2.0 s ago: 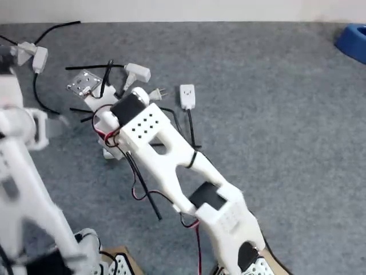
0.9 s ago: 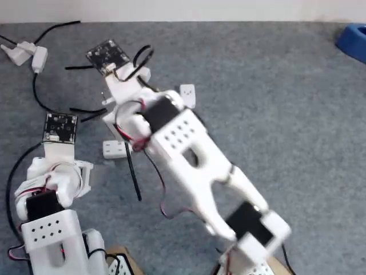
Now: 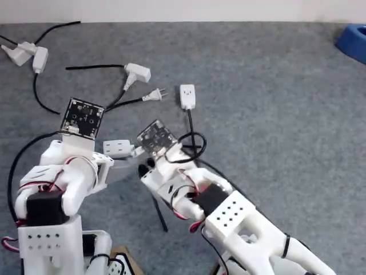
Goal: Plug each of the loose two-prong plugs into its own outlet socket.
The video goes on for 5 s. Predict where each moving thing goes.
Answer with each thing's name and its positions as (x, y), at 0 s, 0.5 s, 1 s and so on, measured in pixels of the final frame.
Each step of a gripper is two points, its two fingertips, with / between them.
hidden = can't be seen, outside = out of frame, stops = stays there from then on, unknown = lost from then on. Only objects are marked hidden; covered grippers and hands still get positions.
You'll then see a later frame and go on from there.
white two-prong plug with black cord: (150, 188) (146, 202) (152, 208) (156, 210) (161, 205) hidden hidden hidden hidden hidden hidden
left gripper: (137, 166)/(135, 162) (141, 175)/(138, 171) (137, 177)/(135, 172) (125, 166)/(123, 162) (82, 146)/(80, 140) (35, 166)/(34, 162) (23, 183)/(24, 179) (40, 167)/(39, 162) (74, 148)/(72, 143) (47, 121)/(46, 116) outside
right gripper: (141, 167)/(150, 160) (135, 182)/(144, 174) (133, 190)/(141, 182) (135, 193)/(142, 184) (131, 188)/(138, 179) (114, 160)/(121, 152) (125, 140)/(133, 133) (137, 133)/(145, 127) (159, 142)/(167, 135) (168, 180)/(175, 173) (138, 158)/(145, 150)

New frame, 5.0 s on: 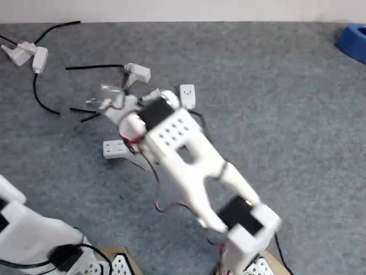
white two-prong plug with black cord: hidden hidden hidden (174, 140) hidden (203, 230) (203, 230) (203, 230) (203, 230) (203, 230) (201, 227)
left gripper: outside outside (42, 121)/(41, 115) (74, 115)/(72, 109) (87, 139)/(83, 133) (66, 143)/(63, 136) (46, 148)/(44, 142) (46, 166)/(43, 160) (44, 167)/(42, 161) (42, 168)/(40, 162) (45, 166)/(43, 160)
right gripper: (138, 158)/(145, 150) (134, 135)/(142, 127) (131, 112)/(139, 105) (150, 123)/(158, 114) (174, 198)/(182, 191) (176, 213)/(187, 203) (178, 215)/(190, 205) (178, 212)/(189, 202) (178, 211)/(188, 202) (177, 210)/(187, 202) (175, 206)/(184, 198)

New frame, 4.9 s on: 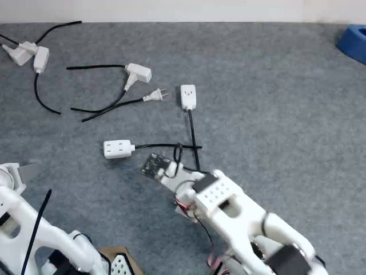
white two-prong plug with black cord: (203, 230) (191, 213) (178, 195) (159, 203) (160, 200) hidden hidden hidden hidden hidden (187, 183)
left gripper: (41, 168)/(39, 162) (62, 154)/(62, 152) (83, 139)/(85, 142) (122, 151)/(122, 150) (137, 166)/(135, 163) (114, 171)/(112, 167) (83, 173)/(81, 169) (51, 176)/(50, 171) (65, 171)/(63, 166) (79, 166)/(77, 161) (117, 161)/(115, 157)
right gripper: (177, 210)/(186, 202) (166, 189)/(175, 181) (154, 168)/(163, 161) (131, 178)/(140, 170) (132, 180)/(141, 172) (128, 170)/(136, 162) (121, 156)/(129, 149) (114, 142)/(122, 135) (122, 125)/(130, 118) (129, 109)/(137, 101) (159, 155)/(168, 148)

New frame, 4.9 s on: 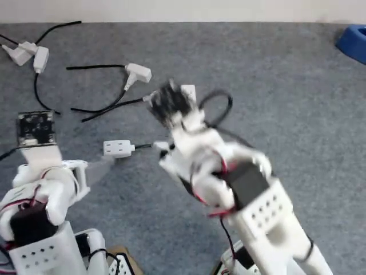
white two-prong plug with black cord: (190, 180) (174, 192) (167, 201) (167, 199) (184, 228) hidden hidden hidden (184, 228) stops
left gripper: (113, 161)/(110, 157) (134, 163)/(132, 159) (133, 155)/(131, 152) (134, 156)/(133, 153) (137, 166)/(136, 159) (120, 152)/(118, 146) (105, 149)/(103, 143) (93, 149)/(90, 142) (83, 149)/(80, 142) stops
right gripper: (161, 154)/(171, 146) (149, 163)/(158, 156) (140, 172)/(149, 165) (138, 168)/(146, 162) (138, 164)/(154, 152) (150, 202)/(164, 189) (154, 213)/(166, 200) (154, 216)/(166, 203) stops

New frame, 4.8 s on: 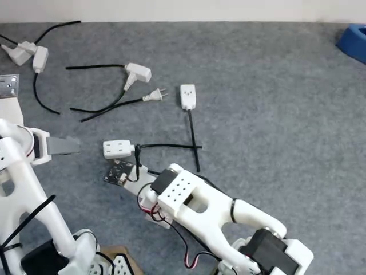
white two-prong plug with black cord: (184, 228) (184, 228) (184, 228) (181, 221) (180, 191) (179, 177) (177, 168) (177, 164) (180, 182) (183, 186) (188, 223)
left gripper: (81, 148)/(78, 142) (80, 151)/(78, 144) (80, 154)/(77, 146) (69, 159)/(66, 151) (63, 147)/(61, 140) (95, 140)/(92, 134) (134, 135)/(132, 130) (165, 132)/(162, 127) (158, 139)/(156, 133) (159, 142)/(157, 137) (116, 123)/(113, 117)
right gripper: (154, 216)/(165, 205) (154, 215)/(164, 205) (155, 214)/(163, 206) (151, 205)/(159, 198) (152, 168)/(160, 161) (154, 152)/(163, 145) (157, 143)/(167, 136) (159, 139)/(169, 132) (154, 153)/(164, 146) (152, 150)/(163, 144) (161, 170)/(174, 159)

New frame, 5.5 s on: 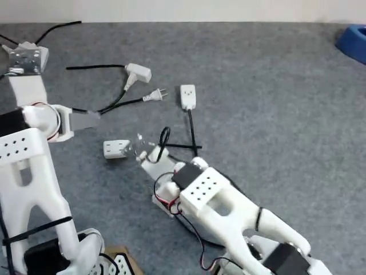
white two-prong plug with black cord: (188, 223) (188, 223) (188, 223) (188, 223) (187, 211) (186, 199) (186, 186) hidden hidden hidden hidden
left gripper: (100, 120)/(98, 115) (93, 123)/(90, 116) (93, 123)/(90, 116) (91, 127)/(88, 119) (115, 132)/(113, 125) (139, 138)/(137, 131) (163, 144)/(162, 137) (139, 130)/(138, 125) (116, 117)/(113, 112) (111, 131)/(111, 125) (107, 142)/(109, 136)
right gripper: (159, 201)/(171, 189) (154, 210)/(166, 198) (157, 211)/(168, 199) (157, 208)/(165, 200) (157, 192)/(165, 185) (157, 176)/(166, 169) (157, 160)/(167, 154) (154, 160)/(163, 154) (150, 160)/(158, 153) (134, 151)/(142, 144) (121, 143)/(129, 136)

